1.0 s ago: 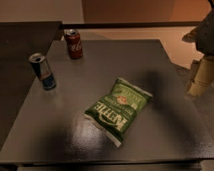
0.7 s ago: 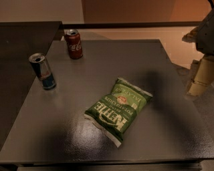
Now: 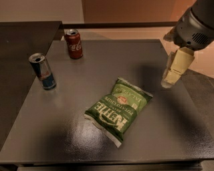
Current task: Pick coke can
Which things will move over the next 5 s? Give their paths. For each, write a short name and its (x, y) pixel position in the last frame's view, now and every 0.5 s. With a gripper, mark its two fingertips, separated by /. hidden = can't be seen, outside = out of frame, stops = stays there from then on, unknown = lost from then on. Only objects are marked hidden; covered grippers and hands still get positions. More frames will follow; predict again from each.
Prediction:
robot gripper: (166, 85)/(165, 38) (141, 75)/(146, 35) (116, 66)/(128, 31) (103, 59)/(115, 27) (89, 51)/(102, 23) (79, 48)/(92, 21) (77, 51)/(90, 25) (74, 54)/(87, 28) (71, 56)/(84, 31) (71, 54)/(83, 31) (70, 51)/(81, 32)

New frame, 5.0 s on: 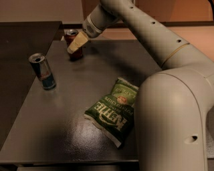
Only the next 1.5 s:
red coke can: (74, 44) (74, 43) (75, 42) (78, 36)
robot gripper: (70, 51)/(81, 32) (70, 47)/(77, 36) (71, 45)/(76, 37) (74, 39)/(79, 31)

